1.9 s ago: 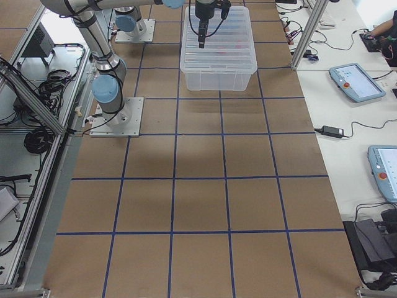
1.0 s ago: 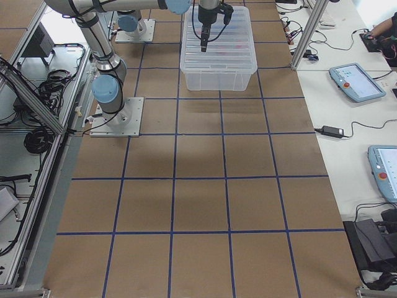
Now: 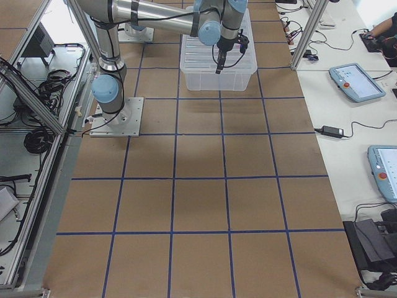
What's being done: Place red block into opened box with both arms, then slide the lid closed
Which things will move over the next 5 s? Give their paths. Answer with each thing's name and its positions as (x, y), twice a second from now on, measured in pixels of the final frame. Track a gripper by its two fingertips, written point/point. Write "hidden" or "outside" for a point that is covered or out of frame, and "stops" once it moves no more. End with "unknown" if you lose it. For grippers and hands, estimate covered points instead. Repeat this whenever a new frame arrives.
clear plastic lid: (218, 39) (218, 39) (218, 39) (219, 41) (219, 44) (219, 46) (220, 50) (220, 54) (220, 58) (220, 61) (220, 62)
robot's left gripper: outside (222, 1)/(218, 7) (222, 8)/(218, 13) (221, 11)/(218, 17) (220, 13)/(217, 18) (220, 13)/(216, 18) (219, 14)/(217, 17) (220, 7)/(219, 10) outside outside (224, 7)/(224, 10)
robot's right gripper: (219, 61)/(217, 73) (220, 66)/(219, 77) (221, 68)/(219, 79) (220, 70)/(219, 81) (221, 73)/(220, 84) (223, 79)/(222, 92) (224, 86)/(223, 99) (223, 91)/(224, 105) (223, 94)/(224, 108) (223, 98)/(224, 112) (223, 100)/(225, 114)

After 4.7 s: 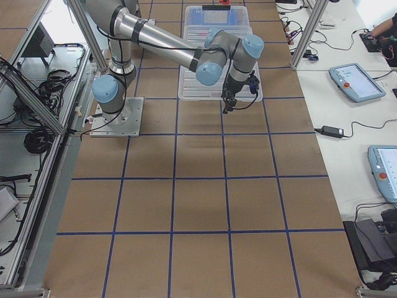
clear plastic lid: (220, 62) (220, 63) (220, 63) (220, 63) (220, 63) (220, 63) (220, 63) (220, 63) (220, 63) (219, 58) (219, 53)
red block: (224, 1) (222, 12) (221, 22) hidden hidden hidden hidden hidden hidden hidden hidden
robot's left gripper: outside/(225, 2) (223, 11)/(223, 14) (222, 21)/(222, 23) (219, 28)/(220, 31) (220, 31)/(221, 34) (222, 17)/(223, 24) outside/(221, 4) outside outside outside outside
robot's right gripper: (223, 99)/(224, 113) (223, 100)/(225, 114) (223, 100)/(225, 115) (225, 95)/(227, 109) (224, 87)/(226, 101) (223, 87)/(225, 101) (220, 99)/(220, 114) (220, 106)/(219, 121) (221, 105)/(220, 120) (220, 100)/(218, 115) (220, 91)/(219, 105)

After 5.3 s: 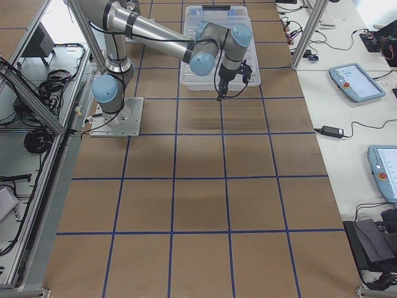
clear plastic lid: (219, 50) (219, 44) (219, 42) (219, 40) stops
robot's right gripper: (220, 87)/(219, 101) (220, 80)/(218, 92) (220, 77)/(218, 89) (219, 75)/(217, 87) (219, 74)/(217, 86) (220, 72)/(218, 85) (218, 58)/(216, 71) (206, 48)/(204, 60) (205, 42)/(203, 55) stops

